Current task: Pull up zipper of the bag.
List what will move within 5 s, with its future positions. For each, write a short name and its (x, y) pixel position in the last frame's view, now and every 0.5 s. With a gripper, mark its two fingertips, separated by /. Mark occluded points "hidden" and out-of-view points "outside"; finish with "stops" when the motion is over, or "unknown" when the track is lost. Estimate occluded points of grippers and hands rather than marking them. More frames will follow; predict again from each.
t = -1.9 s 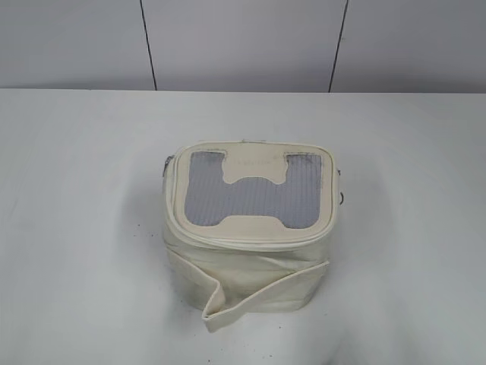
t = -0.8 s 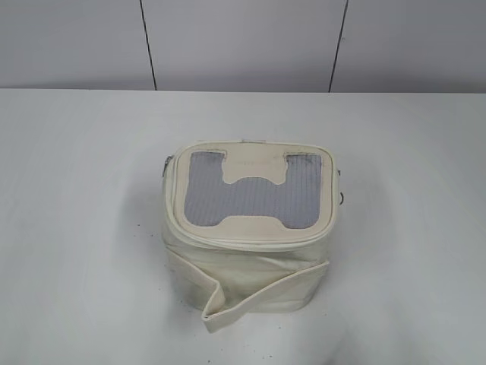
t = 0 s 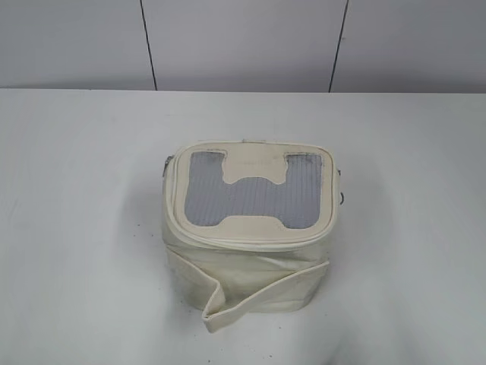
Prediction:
robot's left gripper: outside outside outside (32, 139)/(51, 141) (88, 155)/(103, 158) (124, 151)/(138, 153) (129, 148)/(143, 149) (129, 148)/(143, 149) (129, 149)/(143, 150) (120, 153)/(140, 157) (123, 164)/(139, 176)
robot's right gripper: outside outside (482, 120)/outside (327, 65)/(348, 41) (224, 87)/(236, 71) (204, 144)/(215, 129) (202, 144)/(213, 132) (208, 143)/(220, 131) (198, 160)/(210, 149) (201, 158)/(203, 156) (204, 157)/(205, 155)

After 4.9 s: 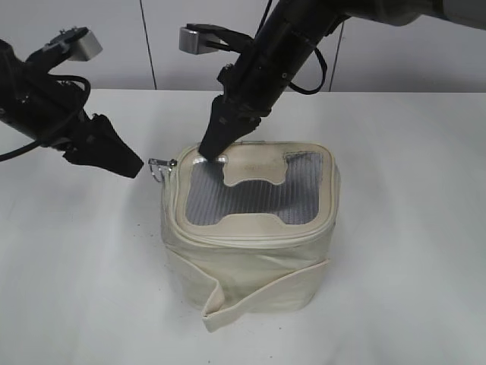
metal zipper pull with ring: (159, 168) (161, 167) (163, 166) (161, 166) (164, 164) (172, 163) (172, 161) (173, 158) (173, 159) (173, 161) (169, 165)
robot's left gripper: (120, 160)/(137, 171) (146, 163)/(168, 174) (159, 181)/(161, 182) (147, 194)/(148, 195) (137, 176)/(158, 191) (158, 171)/(177, 185) (163, 184)/(163, 184) (142, 183)/(144, 184) (151, 113)/(168, 114) (166, 150)/(185, 144) (177, 158)/(179, 158)

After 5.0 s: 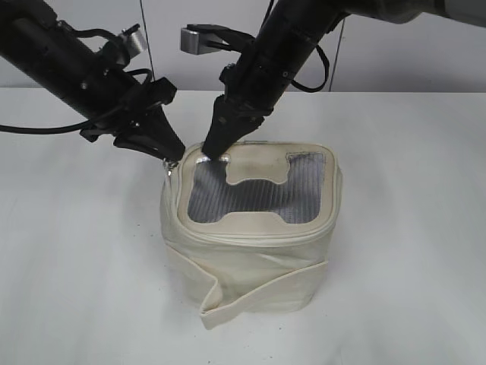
cream bag with mesh lid: (250, 226) (245, 227) (245, 227) (246, 226) (247, 224) (252, 222) (258, 220) (256, 217) (253, 217) stops
metal zipper pull with ring: (169, 165) (158, 164) (153, 168) (149, 179) (148, 198) (156, 215) (166, 224) (163, 206) (159, 201) (161, 208) (159, 209)
robot's left gripper: (177, 158)/(179, 158) (162, 158)/(162, 158) (152, 154)/(152, 154) (150, 169)/(151, 169) (148, 178)/(149, 178) (155, 213)/(156, 213) (172, 220)/(173, 220) (172, 195)/(172, 195) (164, 189)/(164, 189) (168, 203)/(168, 203) (162, 210)/(183, 219)
robot's right gripper: (208, 157)/(210, 156) (205, 158)/(207, 157) (205, 159)/(207, 157) (207, 152)/(209, 151) (210, 146)/(212, 145) (212, 147)/(214, 145) (213, 147)/(215, 146) (212, 145)/(214, 144) (211, 142)/(214, 141) (210, 143)/(212, 142) (217, 143)/(219, 141)

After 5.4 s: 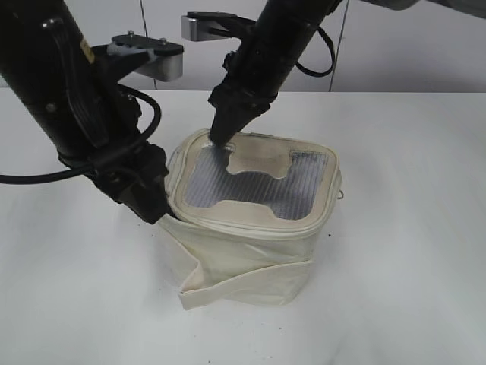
cream bag with mesh lid: (248, 218) (248, 218) (248, 218) (248, 218) (248, 218) (250, 218) (257, 218) (266, 216) (271, 214) (270, 214) (266, 215)
metal zipper pull with ring: (156, 209) (153, 201) (151, 202) (150, 203) (148, 213) (160, 236) (196, 258) (232, 254) (251, 251) (269, 255) (264, 257)
robot's left gripper: (130, 194)/(156, 213) (115, 170)/(135, 198) (127, 165)/(134, 200) (145, 188)/(150, 222) (150, 217)/(150, 220) (150, 235)/(153, 237) (208, 256)/(209, 257) (247, 248)/(247, 249) (265, 248)/(266, 248) (281, 251)/(282, 251) (261, 256)/(280, 265)

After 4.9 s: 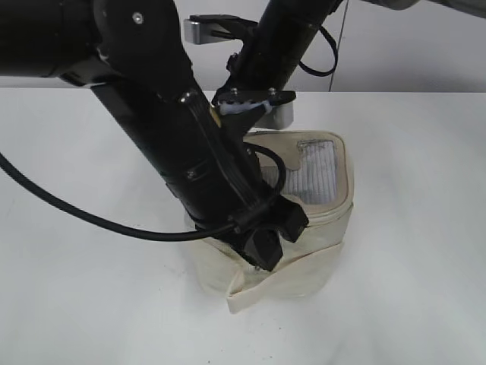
cream bag with mesh lid: (267, 215) (265, 214) (264, 214) (264, 214) (264, 214) (265, 216) (263, 217) (257, 216) stops
metal zipper pull with ring: (262, 257) (273, 255) (273, 255) (273, 255) (273, 256) (274, 260) stops
metal zipper pull with ring: hidden (349, 167) (349, 167) (349, 167) (349, 167) hidden hidden hidden hidden hidden (347, 182)
robot's left gripper: (265, 258)/(275, 263) (229, 173)/(256, 194) (206, 84)/(237, 99) (278, 97)/(303, 110) (298, 133)/(321, 142) (312, 154)/(321, 157) (309, 149)/(311, 150) (299, 143)/(302, 144) stops
robot's right gripper: (221, 143)/(224, 142) (234, 120)/(254, 111) (309, 76)/(332, 72) (373, 126)/(400, 123) (391, 170)/(419, 166) (389, 170)/(417, 166) (393, 207)/(418, 202) (345, 208)/(364, 199) (329, 196)/(344, 184) (322, 187)/(322, 187) (353, 198)/(353, 197)

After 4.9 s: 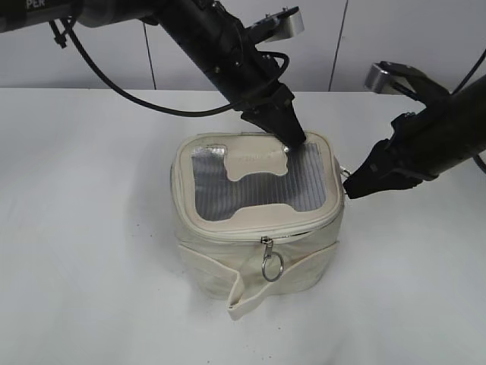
metal zipper pull with ring: (345, 178) (352, 195) (358, 233) (276, 252) (267, 260) (278, 266) stops
robot's left gripper: (299, 142)/(301, 143) (301, 143)/(303, 144) (300, 144)/(302, 145) (301, 145)/(303, 145) (301, 144)/(302, 145) (300, 131)/(315, 134) (240, 89)/(259, 98) (100, 37)/(127, 44) outside outside outside
robot's right gripper: (347, 193)/(348, 193) (356, 219)/(356, 219) (368, 267)/(368, 267) (259, 298)/(259, 297) (241, 293)/(247, 288) (265, 256)/(307, 228) (371, 173)/(415, 168) (449, 155)/outside outside outside outside

